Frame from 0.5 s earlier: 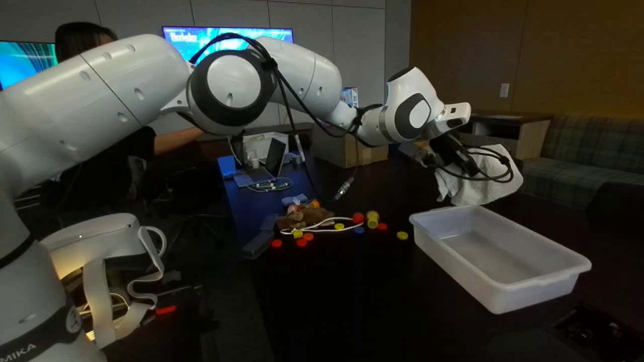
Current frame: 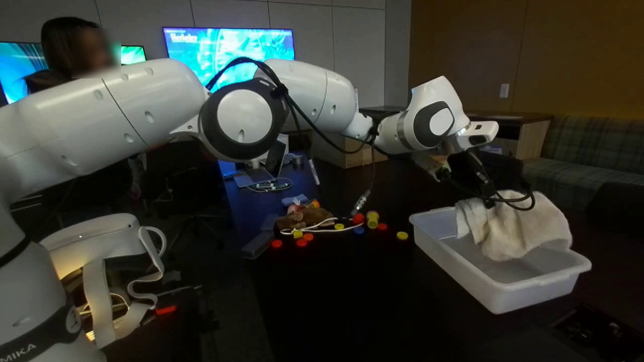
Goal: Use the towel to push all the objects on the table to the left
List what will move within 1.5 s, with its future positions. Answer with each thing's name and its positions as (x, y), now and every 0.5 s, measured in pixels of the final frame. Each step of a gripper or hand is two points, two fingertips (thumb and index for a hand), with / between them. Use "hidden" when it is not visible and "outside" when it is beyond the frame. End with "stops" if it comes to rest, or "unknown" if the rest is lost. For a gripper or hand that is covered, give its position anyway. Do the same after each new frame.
white towel: (513, 225) (507, 273) stops
person's hand: (136, 194)/(132, 199) (149, 189)/(146, 196) (151, 184)/(148, 192) (142, 186)/(139, 194)
gripper: (494, 207)/(485, 201) (486, 187)/(469, 177) (439, 159)/(423, 146) (395, 142)/(381, 128)

